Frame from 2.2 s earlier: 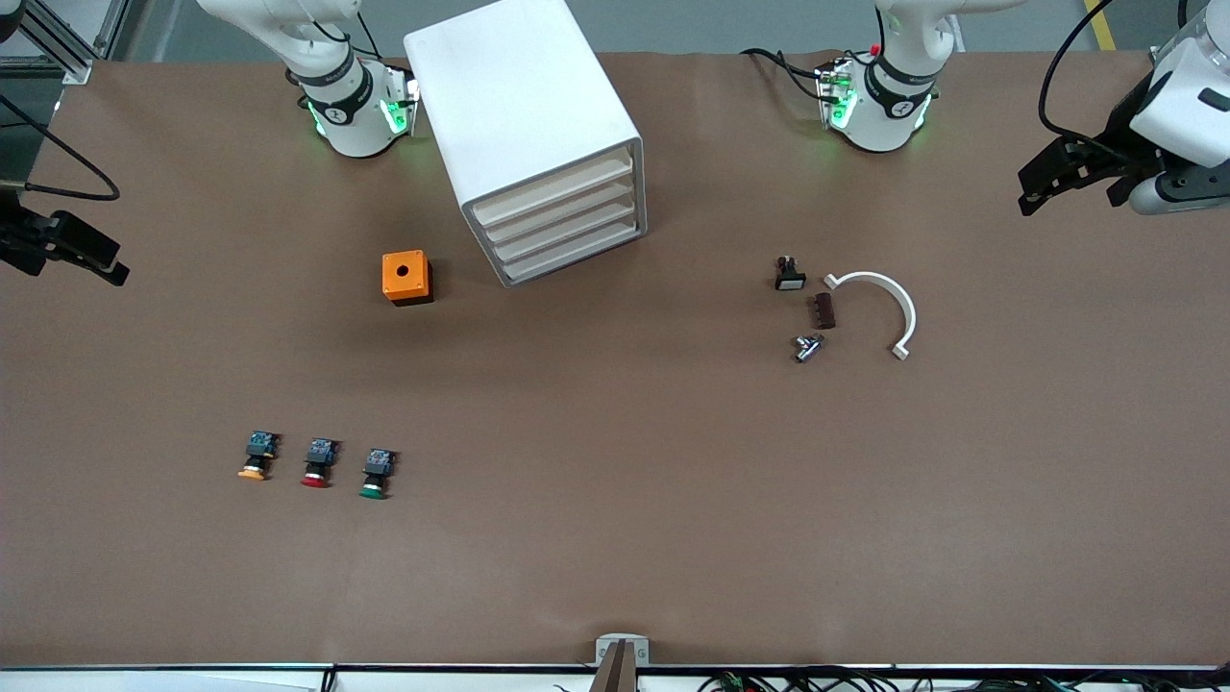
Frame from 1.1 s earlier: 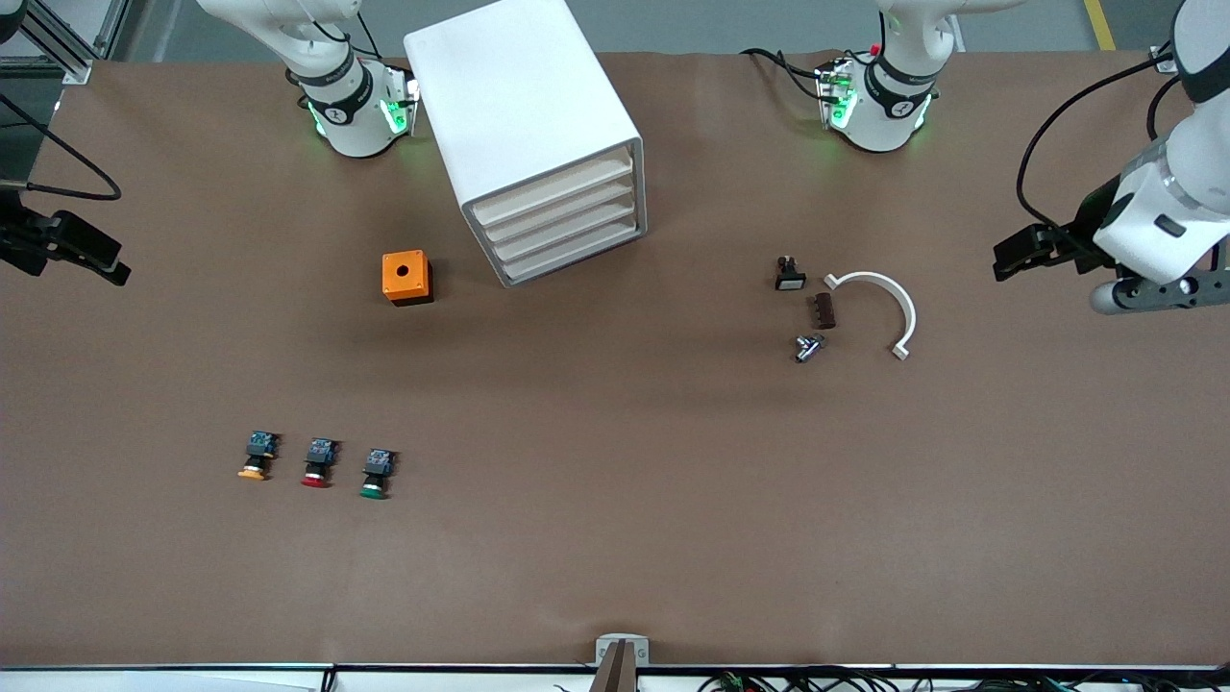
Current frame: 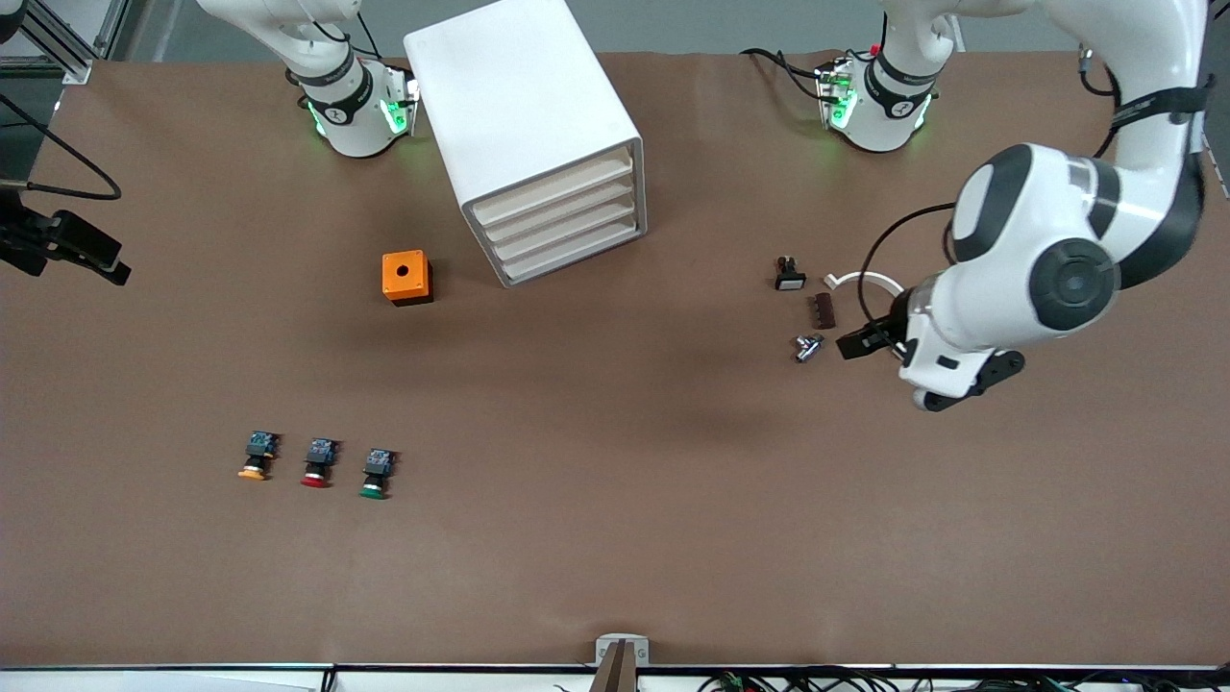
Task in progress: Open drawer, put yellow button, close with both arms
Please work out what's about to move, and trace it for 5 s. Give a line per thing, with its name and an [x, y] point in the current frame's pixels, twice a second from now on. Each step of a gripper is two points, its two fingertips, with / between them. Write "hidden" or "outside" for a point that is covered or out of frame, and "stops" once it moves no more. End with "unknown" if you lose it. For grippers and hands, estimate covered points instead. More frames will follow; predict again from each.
white top drawer: [529, 125] [529, 125] [529, 125] [529, 125] [529, 125] [529, 125] [542, 159] [558, 200] [573, 235] stops
robot's left gripper: [848, 343]/[904, 316] [758, 336]/[796, 288] [687, 292]/[705, 238] [629, 243]/[627, 190] [595, 218]/[583, 176] [580, 194]/[574, 171] [580, 195]/[577, 188] [619, 268]/[617, 262] [624, 307]/[614, 278] [679, 370]/[669, 318] [729, 400]/[724, 342]

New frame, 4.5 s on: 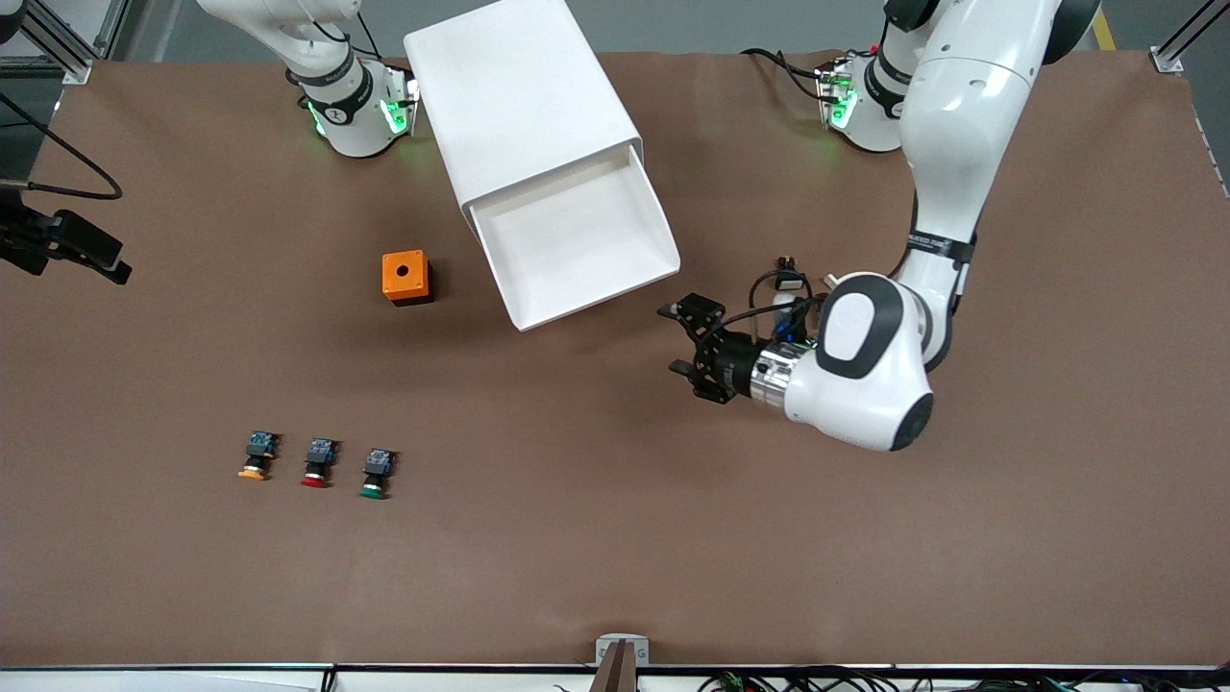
robot's left gripper: [673, 364]/[662, 313] [726, 400]/[720, 341] [754, 406]/[760, 346] [760, 402]/[783, 346] [746, 394]/[778, 344] [732, 390]/[774, 349] [706, 390]/[750, 352] stops
robot's right gripper: [47, 268]/[124, 277] [47, 268]/[125, 277] [47, 268]/[125, 277] [47, 268]/[125, 277] [47, 269]/[125, 277] [46, 270]/[124, 278] [46, 270]/[123, 279] [45, 277]/[123, 285] [83, 346]/[154, 354] [147, 418]/[205, 425] [210, 428]/[261, 434]

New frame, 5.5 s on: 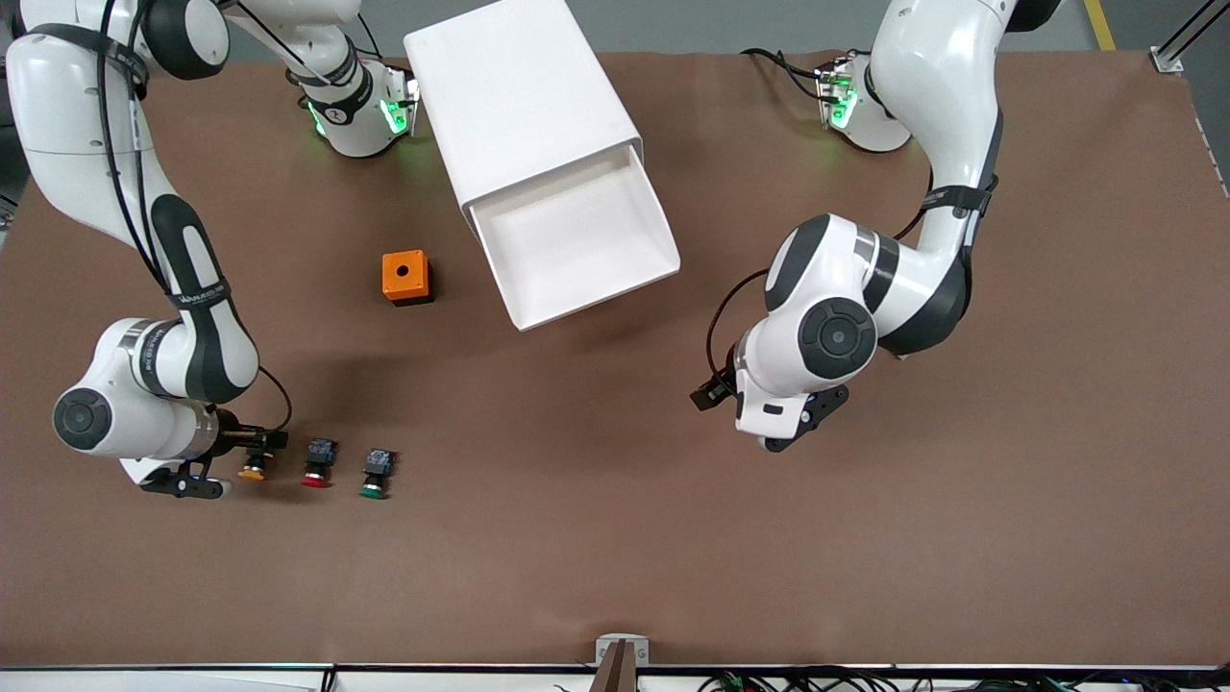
yellow push button: [258, 456] [258, 457] [267, 436] [277, 409] [288, 383] [350, 333] [443, 284] [537, 273] [580, 282] stops
robot's left gripper: [705, 392]/[751, 357] [702, 390]/[749, 356] [699, 388]/[745, 354] [698, 387]/[744, 353] [695, 384]/[742, 351] [692, 383]/[740, 351] [674, 373]/[726, 349] [669, 369]/[721, 346] [668, 369]/[720, 346] [660, 363]/[713, 340] [642, 356]/[695, 333]
robot's right gripper: [236, 434]/[281, 440] [253, 439]/[274, 441] [240, 454]/[263, 456] [247, 418]/[270, 423] [289, 358]/[313, 368] [366, 299]/[387, 316] [469, 251]/[485, 273] [551, 251]/[563, 273] [595, 263]/[604, 284] [589, 260]/[604, 296] [501, 283]/[525, 338]

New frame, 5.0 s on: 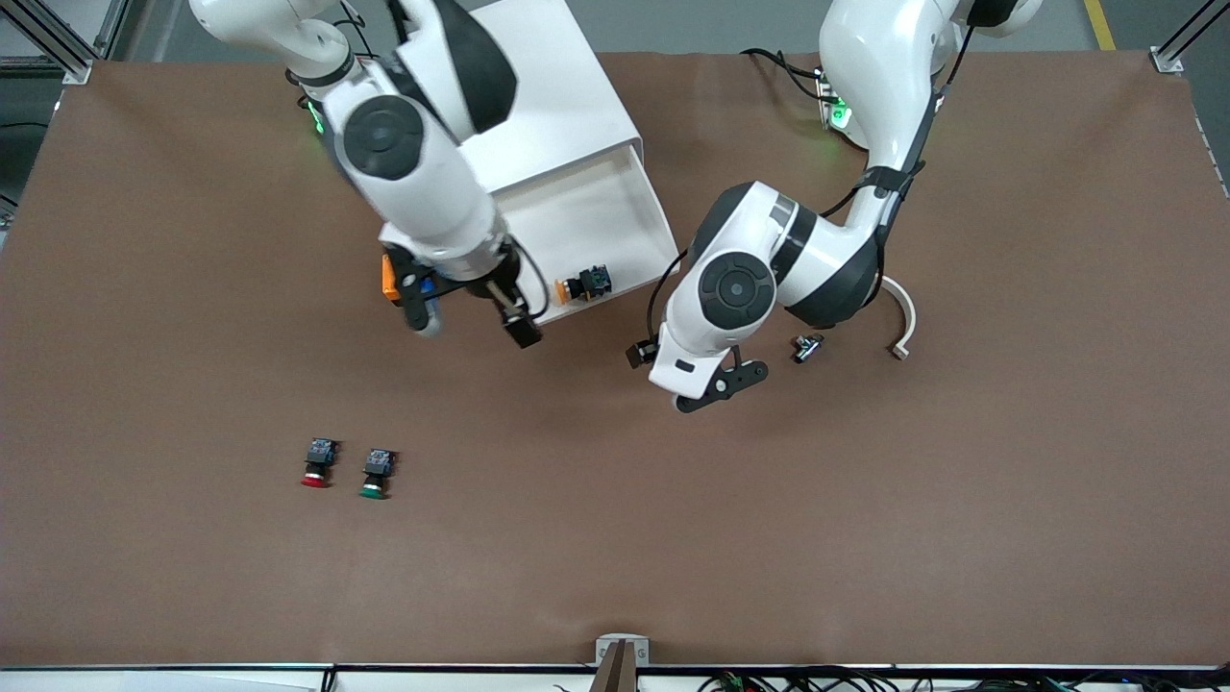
white top drawer: [573, 235] [566, 219] [560, 204] [550, 179] [538, 148] [529, 125] stops
yellow push button: [582, 284] [577, 270] [571, 255] [562, 233] [550, 205] [542, 185] stops
robot's left gripper: [644, 356]/[697, 334] [615, 335]/[668, 316] [584, 305]/[636, 285] [552, 256]/[603, 238] [540, 230]/[590, 213] [538, 216]/[588, 201] [547, 229]/[598, 214] [616, 315]/[669, 291] [742, 367]/[797, 331] [883, 358]/[945, 324] [994, 300]/[1070, 277]
robot's right gripper: [510, 281]/[533, 335] [378, 297]/[417, 345] [213, 313]/[264, 346] [93, 270]/[161, 286] [85, 238]/[156, 251] [106, 240]/[177, 252] [80, 253]/[155, 267] stops

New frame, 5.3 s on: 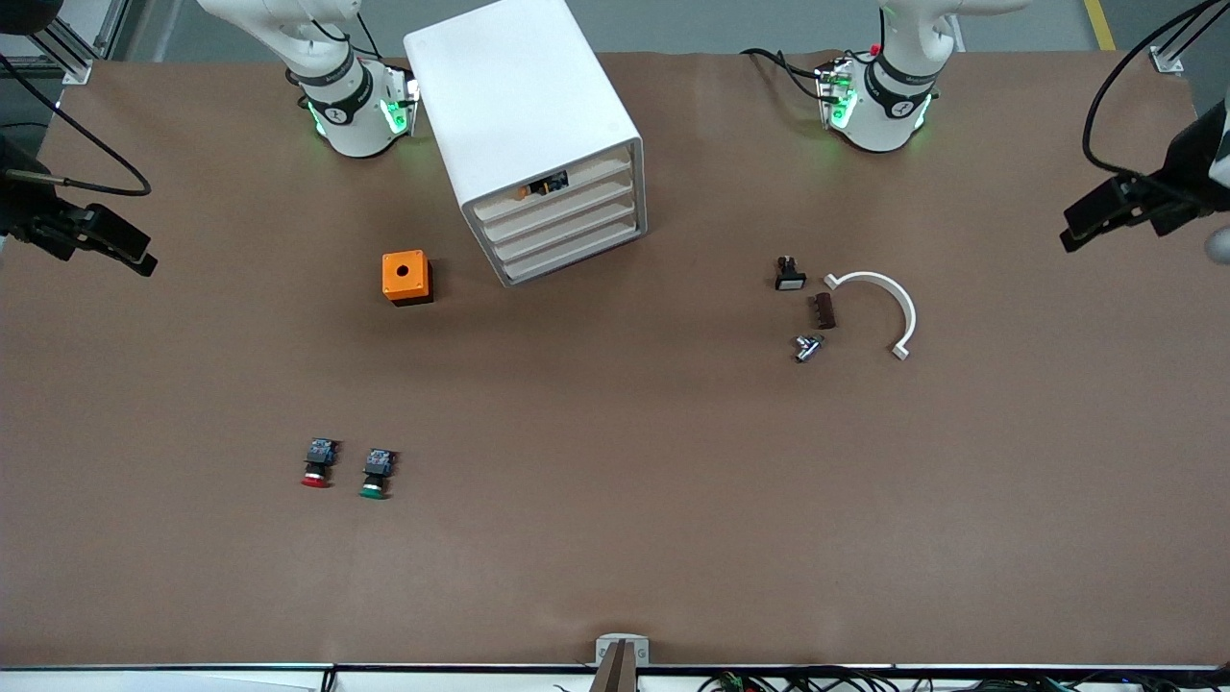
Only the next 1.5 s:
robot's left gripper: [1065, 246]/[1148, 231] [1058, 195]/[1143, 184] [1023, 178]/[1108, 172] [1020, 190]/[1103, 184]

